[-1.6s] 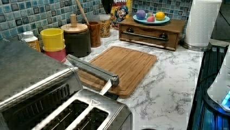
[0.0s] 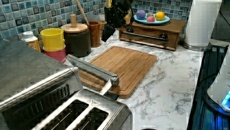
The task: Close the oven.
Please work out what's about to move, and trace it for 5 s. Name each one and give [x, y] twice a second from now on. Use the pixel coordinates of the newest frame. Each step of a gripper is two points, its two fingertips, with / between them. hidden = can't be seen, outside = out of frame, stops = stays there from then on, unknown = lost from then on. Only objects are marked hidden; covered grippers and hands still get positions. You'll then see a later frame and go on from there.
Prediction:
oven door with metal handle: [90, 76] [90, 76] [90, 76] [90, 76] [90, 76] [90, 76] [90, 76] [87, 74] [83, 70] [79, 66] [73, 63]
black robot gripper: [105, 42]/[102, 40] [106, 56]/[104, 54] [107, 71]/[104, 69] [103, 72]/[101, 71] [96, 69]/[93, 67] [93, 69]/[90, 68] [94, 72]/[91, 71] [91, 70]/[88, 68] [86, 65]/[83, 63] [80, 60]/[77, 59] [70, 56]/[66, 55]

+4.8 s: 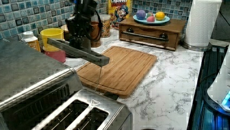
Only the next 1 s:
oven door with metal handle: [77, 64] [67, 62] [61, 60]
black robot gripper: [77, 57]/[74, 56] [59, 54]/[55, 53] [48, 52]/[44, 51]

